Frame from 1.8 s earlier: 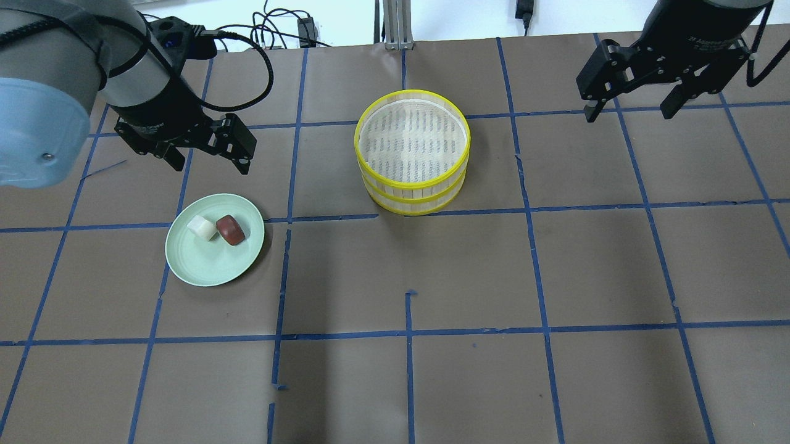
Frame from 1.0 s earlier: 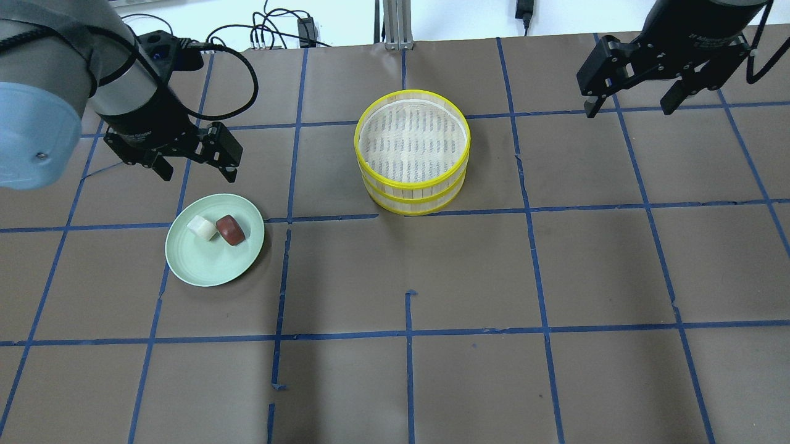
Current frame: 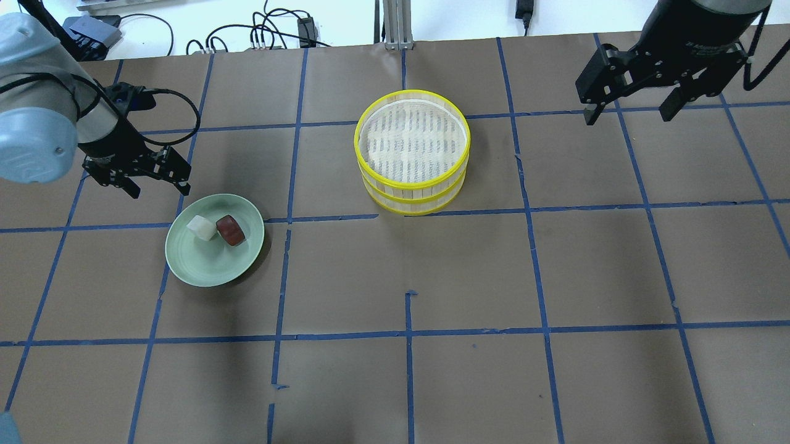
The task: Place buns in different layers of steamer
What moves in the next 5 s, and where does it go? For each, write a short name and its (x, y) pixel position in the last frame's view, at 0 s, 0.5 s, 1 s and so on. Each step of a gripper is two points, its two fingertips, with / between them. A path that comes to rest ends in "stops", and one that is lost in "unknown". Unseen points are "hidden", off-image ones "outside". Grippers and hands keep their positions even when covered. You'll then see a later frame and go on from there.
white bun: (202, 227) (202, 227) (202, 227) (202, 226) (200, 219) (190, 190) (188, 187) (186, 184) (186, 178) (239, 145) (303, 136)
yellow-rimmed steamer layer: (412, 144) (412, 144) (412, 144) (412, 144) (412, 144) (413, 144) (416, 141) (420, 138) (427, 133) (512, 103) (568, 110)
robot's left gripper: (139, 195)/(186, 192) (164, 207)/(206, 204) (178, 223)/(216, 219) (189, 225)/(213, 223) (198, 215)/(200, 214) (188, 186)/(189, 186) (172, 182)/(175, 182) (177, 185)/(179, 185) (184, 173)/(186, 173) (236, 139)/(238, 139) (301, 130)/(303, 130)
robot's right gripper: (589, 119)/(659, 116) (587, 123)/(657, 121) (561, 112)/(628, 113) (456, 122)/(509, 127) (447, 135)/(495, 138) (451, 138)/(494, 141) (458, 145)/(486, 148) (475, 155)/(480, 156) (488, 137)/(492, 138) (576, 109)/(581, 110) (638, 114)/(643, 115)

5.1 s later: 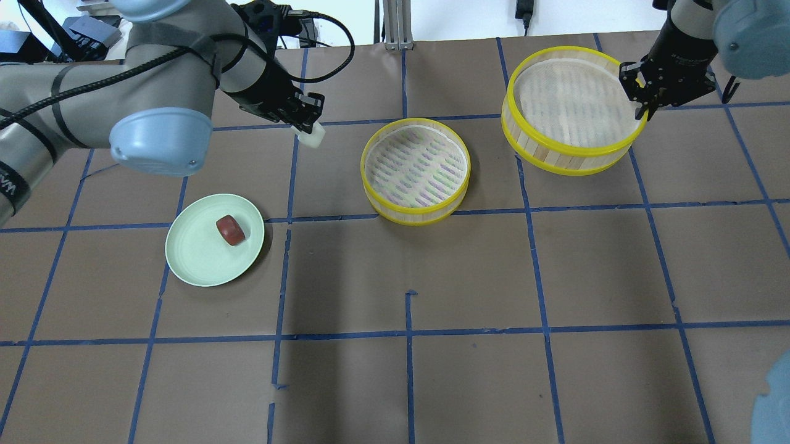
white bun: (311, 134) (341, 150) (371, 166) (393, 177) (394, 176) (395, 174) hidden hidden hidden hidden hidden
yellow-rimmed steamer layer: (574, 111) (574, 111) (574, 111) (564, 112) (525, 115) (486, 118) (435, 140) (419, 151) stops
robot's left gripper: (306, 129)/(308, 129) (345, 125)/(347, 125) (386, 139)/(388, 139) (394, 147)/(406, 147) (377, 138)/(420, 136) (260, 97)/(311, 94) (199, 123)/(253, 120) (199, 127)/(254, 124) (182, 154)/(236, 159) (173, 180)/(222, 192) (198, 190)/(240, 200)
robot's right gripper: (639, 115)/(644, 115) (640, 116)/(645, 117) (640, 116)/(645, 117) (639, 115)/(644, 116) (605, 113)/(610, 114) (549, 127)/(553, 128) (493, 148)/(498, 149) (474, 160)/(478, 161) stops

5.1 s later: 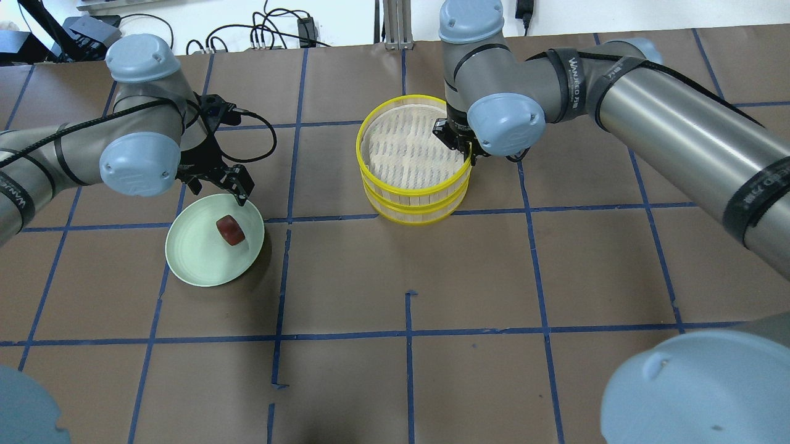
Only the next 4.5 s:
brown bun: (230, 229) (230, 229) (227, 218) (223, 205) (258, 149) (349, 120) (372, 123) (395, 127) stops
robot's left gripper: (200, 192)/(242, 202) (213, 205)/(251, 214) (220, 223)/(232, 226) (221, 197)/(223, 197) (251, 137)/(254, 137) (348, 112)/(351, 111) (395, 123)/(405, 119) (361, 123)/(404, 115) (246, 120)/(294, 123) (193, 123)/(247, 129)
robot's right gripper: (469, 159)/(473, 160) (466, 163)/(470, 164) (463, 157)/(483, 161) (515, 102)/(570, 111) (563, 106)/(633, 110) (573, 122)/(643, 116) (572, 115)/(641, 109) stops

